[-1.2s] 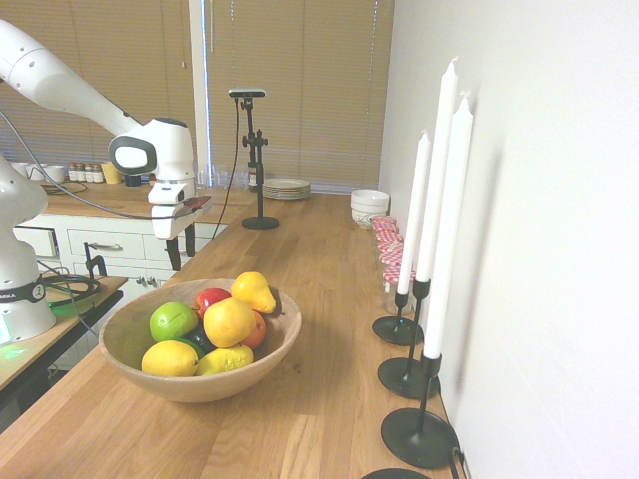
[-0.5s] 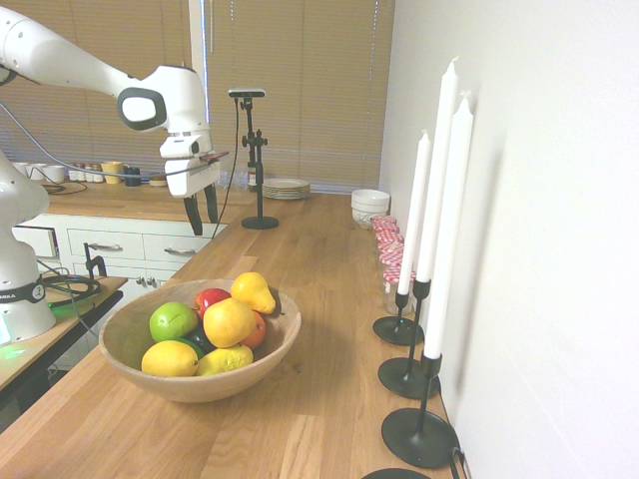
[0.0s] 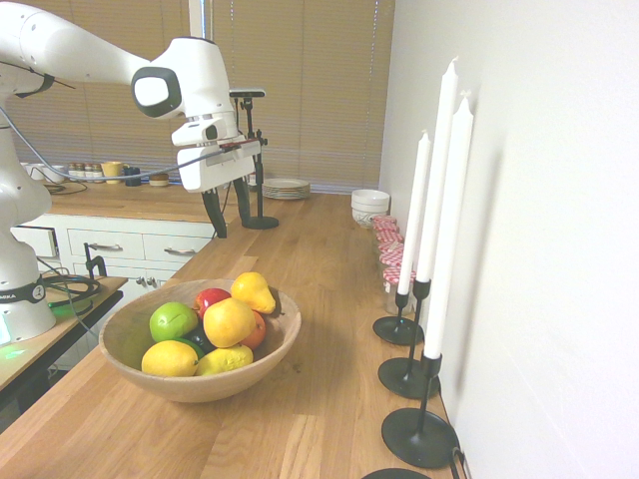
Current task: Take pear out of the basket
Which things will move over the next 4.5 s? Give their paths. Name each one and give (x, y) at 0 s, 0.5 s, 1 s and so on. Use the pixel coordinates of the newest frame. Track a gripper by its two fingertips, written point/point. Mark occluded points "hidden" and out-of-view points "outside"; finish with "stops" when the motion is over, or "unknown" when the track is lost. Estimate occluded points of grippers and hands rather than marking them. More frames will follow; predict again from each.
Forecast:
yellow pear: (254, 293) (254, 293) (254, 293) (254, 294) (254, 294) (256, 291) (267, 233) (257, 223) (247, 243) (243, 264)
round yellow apple: (229, 322) (229, 322) (228, 322) (220, 324) (211, 327) stops
robot gripper with black fingers: (222, 237)/(246, 223) (227, 267)/(258, 249) (230, 290)/(263, 271) (232, 304)/(264, 285) (235, 309)/(266, 290) (240, 307)/(266, 288) (257, 246)/(274, 228) (252, 233)/(262, 216) (241, 253)/(252, 236) (238, 274)/(250, 258)

